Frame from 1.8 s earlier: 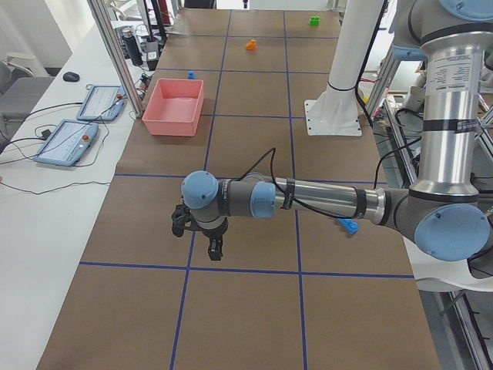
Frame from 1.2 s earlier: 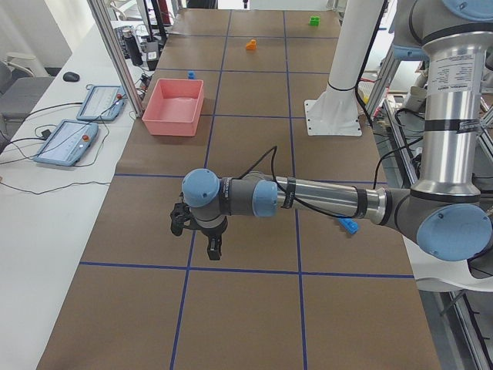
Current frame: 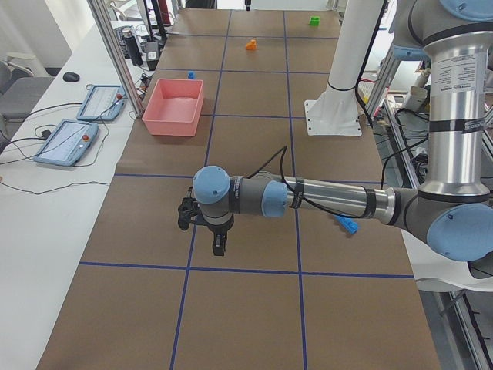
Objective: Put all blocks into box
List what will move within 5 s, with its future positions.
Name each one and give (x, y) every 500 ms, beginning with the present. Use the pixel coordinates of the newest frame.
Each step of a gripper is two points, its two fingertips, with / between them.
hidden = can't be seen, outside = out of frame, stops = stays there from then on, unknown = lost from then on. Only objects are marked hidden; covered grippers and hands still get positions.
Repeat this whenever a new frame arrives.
orange block: (251, 45) (251, 45) (251, 45) (251, 45) (248, 45) (246, 45) (228, 47) (211, 59) (198, 71) (193, 82) (190, 92)
purple block: hidden hidden hidden hidden hidden (250, 205) (250, 205) (250, 205) (249, 202) (247, 192) (234, 166)
robot's left gripper: (222, 249)/(225, 222) (221, 242)/(228, 217) (224, 236)/(231, 212) (226, 233)/(233, 209) (229, 226)/(234, 202) (234, 212)/(240, 190) (244, 209)/(253, 191) (250, 213)/(259, 196) (251, 213)/(258, 200) (252, 202)/(256, 196) (236, 156)/(239, 150)
robot's right gripper: (247, 9)/(245, 3) (250, 24)/(248, 19) (253, 37)/(252, 32) (249, 45)/(250, 39) (250, 48)/(250, 42) (249, 47)/(249, 45) (231, 49)/(232, 47) (212, 54)/(213, 51) (196, 74)/(199, 71) (190, 88)/(192, 85) (185, 90)/(191, 84)

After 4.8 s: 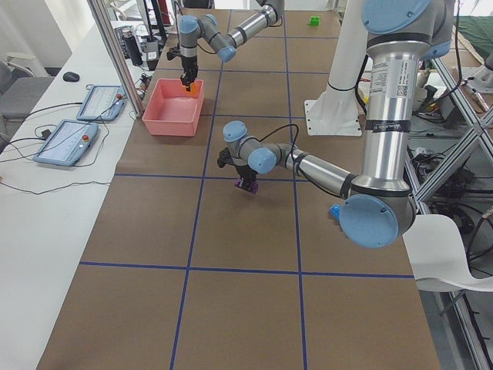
orange block: (190, 89) (190, 97) (190, 105) stops
purple block: (246, 186) (217, 140) (190, 98) (187, 104) (184, 111) (181, 117) stops
green block: (314, 21) (314, 21) (314, 21) (314, 21) (314, 21) (314, 21) (314, 21) (314, 21) (303, 22) (290, 24) (270, 29)
robot's left gripper: (247, 182)/(250, 176) (220, 124)/(222, 118) (198, 100)/(199, 95) (183, 102)/(184, 96) (179, 96)/(180, 82) (191, 98)/(192, 83) (215, 122)/(218, 106) (228, 141)/(231, 124) (240, 170)/(245, 154) (260, 201)/(271, 185) (292, 212)/(305, 198)
robot's right gripper: (187, 91)/(191, 87) (185, 81)/(193, 74) (204, 51)/(210, 46) (238, 29)/(240, 24) (269, 21)/(269, 16) (293, 18)/(294, 11) (306, 20)/(306, 13) (312, 21)/(313, 15) (313, 22)/(313, 19) (299, 23)/(299, 22) (255, 26)/(257, 25)

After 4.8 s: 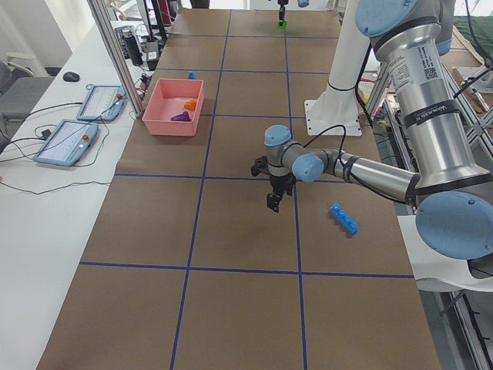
green block: (282, 25) (253, 36) (225, 47) (202, 59) (198, 75) (195, 88) (195, 94) stops
long blue block: (344, 219) (344, 219) (344, 219) (344, 219) hidden hidden hidden (323, 199) (280, 164) (237, 128) (202, 99)
robot's left gripper: (279, 212)/(293, 197) (307, 209)/(320, 195) (319, 213)/(334, 201) (328, 213)/(344, 202) (333, 218)/(348, 208) (334, 221)/(348, 212) (337, 222)/(345, 217) (332, 204)/(337, 200) (292, 169)/(296, 164) (232, 132)/(236, 126) (197, 97)/(200, 92)
robot's right gripper: (275, 25)/(275, 24) (231, 26)/(233, 24) (211, 35)/(213, 33) (199, 61)/(201, 58) (192, 80)/(195, 77) (192, 89)/(196, 86) (184, 84)/(193, 77) (178, 62)/(187, 57) (185, 58)/(193, 51) (190, 70)/(196, 62) (189, 76)/(195, 68)

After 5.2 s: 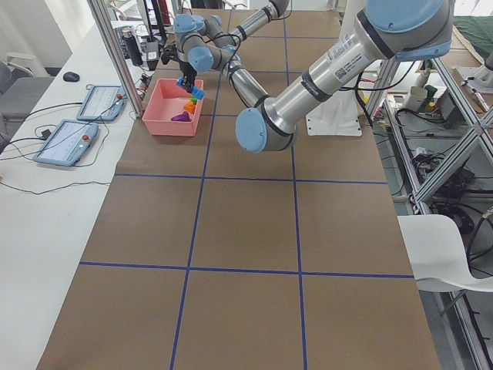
robot's left gripper: (188, 92)/(190, 87) (169, 98)/(171, 93) (156, 99)/(163, 87) (150, 104)/(158, 90) (145, 135)/(156, 119) (154, 181)/(167, 162) (175, 215)/(189, 194) (191, 236)/(204, 212) (199, 246)/(209, 220) (211, 259)/(219, 232) (215, 259)/(221, 231)
robot's right gripper: (188, 78)/(193, 70) (188, 81)/(193, 73) (187, 78)/(189, 75) (173, 66)/(176, 64) (177, 84)/(181, 81) (181, 94)/(187, 89) (183, 65)/(193, 60) (214, 30)/(219, 25) (241, 8)/(242, 2) (250, 2)/outside (250, 2)/outside

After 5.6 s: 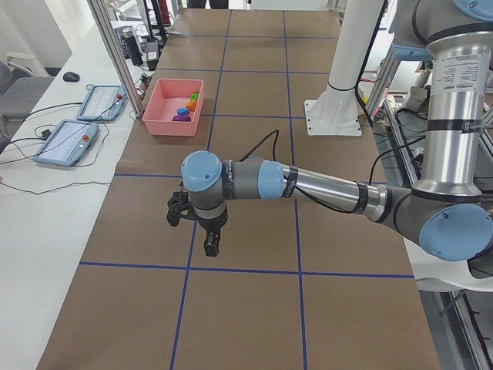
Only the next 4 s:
robot's left gripper: (216, 252)/(221, 224) (226, 263)/(230, 235) (230, 272)/(233, 243) (231, 266)/(233, 238) (232, 261)/(232, 232) stops

